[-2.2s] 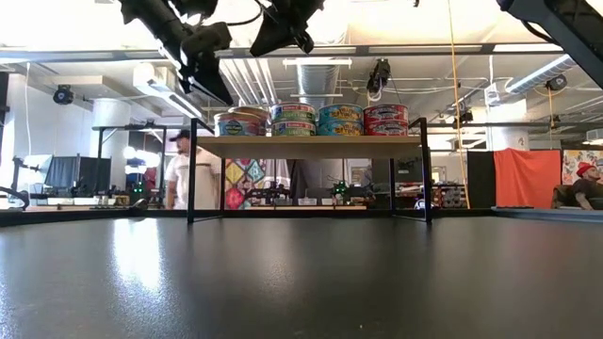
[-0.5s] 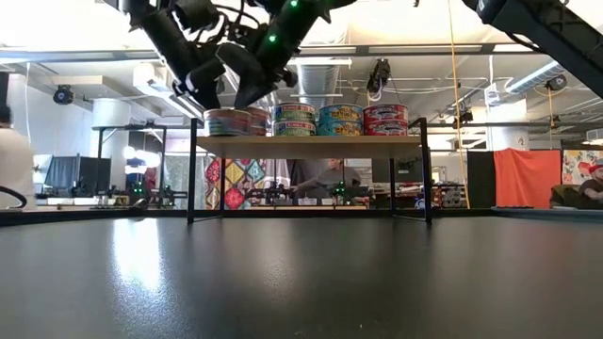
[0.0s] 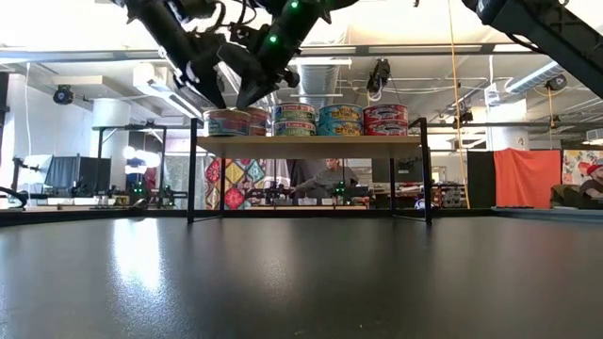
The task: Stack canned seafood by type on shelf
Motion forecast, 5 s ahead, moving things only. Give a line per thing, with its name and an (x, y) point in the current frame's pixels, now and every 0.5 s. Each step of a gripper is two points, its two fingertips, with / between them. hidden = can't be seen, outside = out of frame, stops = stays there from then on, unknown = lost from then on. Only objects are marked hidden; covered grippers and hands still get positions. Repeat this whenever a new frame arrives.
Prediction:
left gripper: (222, 110)/(226, 107) (188, 57)/(193, 53) (179, 72)/(184, 67) (172, 80)/(176, 76) (161, 78)/(166, 73) (138, 58)/(143, 53) (87, 48)/(94, 38) (9, 95)/(23, 91) outside outside (26, 125)/(123, 72)
right gripper: (236, 106)/(241, 110) (219, 98)/(223, 102) (226, 106)/(232, 109) (232, 111)/(238, 115) (234, 108)/(241, 112) (233, 78)/(238, 82) (230, 32)/(235, 36) (271, 13)/(276, 17) outside outside (325, 19)/(333, 24)

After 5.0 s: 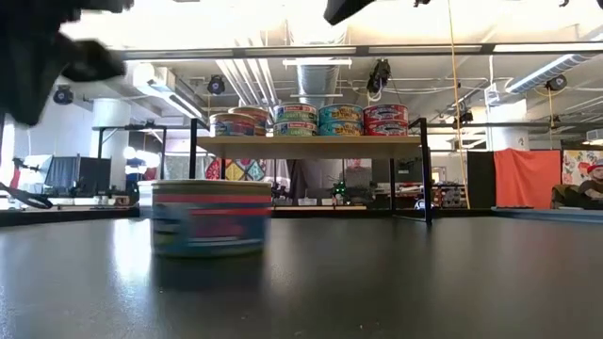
blue and pink salmon can: (210, 218) (241, 218) (241, 218) (241, 218) (241, 218) (261, 219) (310, 223) (337, 224) (347, 210) (353, 187) (272, 85)
left gripper: (26, 125)/(123, 72) (30, 157)/(114, 100) (0, 221)/(108, 205) (99, 244)/(179, 216) (160, 251)/(219, 222) (203, 258)/(247, 224) (253, 274)/(290, 229) (297, 271)/(319, 232) (319, 261)/(329, 221) (339, 248)/(334, 202) (270, 114)/(263, 107)
right gripper: (325, 19)/(333, 24) (364, 97)/(374, 103) (366, 42)/(389, 91) (364, 237)/(390, 222) (337, 218)/(362, 207) (343, 223)/(360, 213) (408, 223)/(418, 218) (494, 213)/(530, 223) (497, 194)/(533, 206) (421, 176)/(429, 178) (399, 77)/(414, 77)

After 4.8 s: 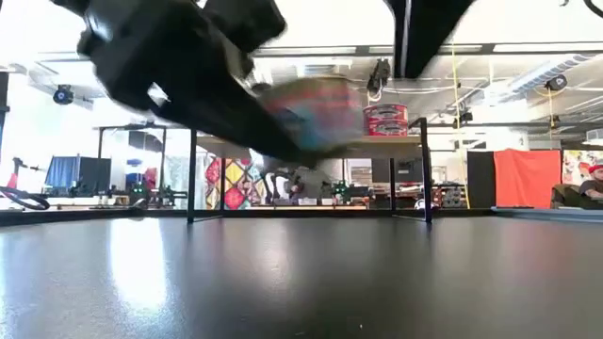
blue and pink salmon can: hidden (232, 126) (232, 126) (232, 126) (232, 126) (233, 126) (235, 125) (236, 125) (243, 124) (247, 125) (237, 125)
blue and pink salmon can: (310, 118) (214, 36) (211, 57) (221, 84) (232, 98) (235, 100) (236, 101) (237, 101) (244, 101) (246, 102) (237, 104)
left gripper: (312, 163)/(303, 139) (207, 41)/(204, 58) (201, 66)/(212, 67) (213, 94)/(229, 88) (225, 108)/(240, 101) (228, 110)/(243, 102) (229, 112)/(244, 104) (229, 113)/(243, 105) (228, 113)/(237, 106) (220, 99)/(224, 88) (212, 63)/(213, 43)
right gripper: (399, 77)/(414, 77) outside (239, 24)/(244, 28) (229, 44)/(237, 53) (226, 67)/(236, 78) (229, 77)/(239, 86) (229, 82)/(241, 90) (230, 87)/(244, 94) (243, 90)/(256, 97) (249, 93)/(261, 99) (240, 94)/(250, 100)

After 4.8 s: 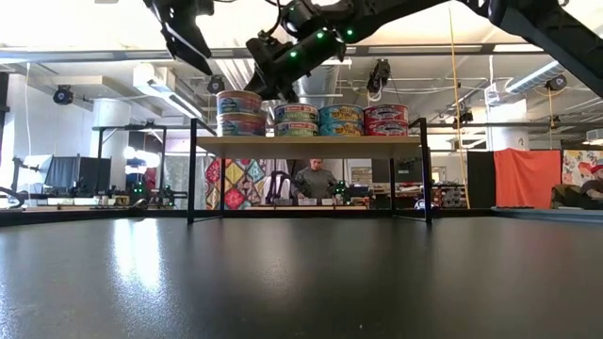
left gripper: (210, 75)/(211, 57) (216, 45)/(215, 24) (204, 19)/(199, 16) (224, 9)/(221, 6) (250, 13)/(248, 6) (275, 24)/(273, 12) (281, 26)/(277, 14) (287, 28)/(281, 16) (214, 68)/(208, 56) (170, 65)/(165, 55) (158, 72)/(153, 64)
right gripper: (242, 94)/(253, 100) (236, 94)/(245, 100) (218, 75)/(223, 80) outside outside (427, 45)/(431, 49) (473, 28)/(478, 34) (519, 11)/(524, 19) (534, 7)/(540, 14) (511, 25)/(516, 33) (520, 23)/(524, 31)

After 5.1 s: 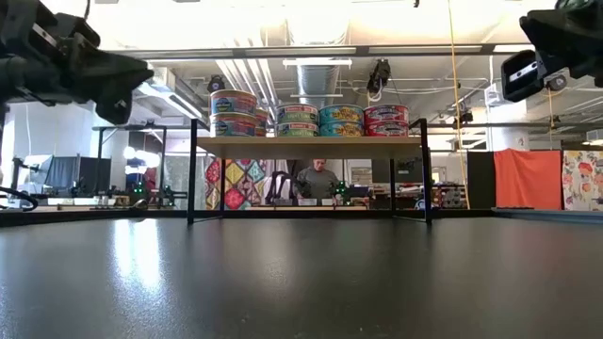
left gripper: (154, 73)/(149, 65) (161, 85)/(157, 76) (162, 97)/(158, 89) (163, 110)/(159, 103) stops
right gripper: (520, 21)/(525, 28) (518, 28)/(522, 36) (518, 37)/(522, 45) (517, 46)/(522, 54) (538, 30)/(546, 27) stops

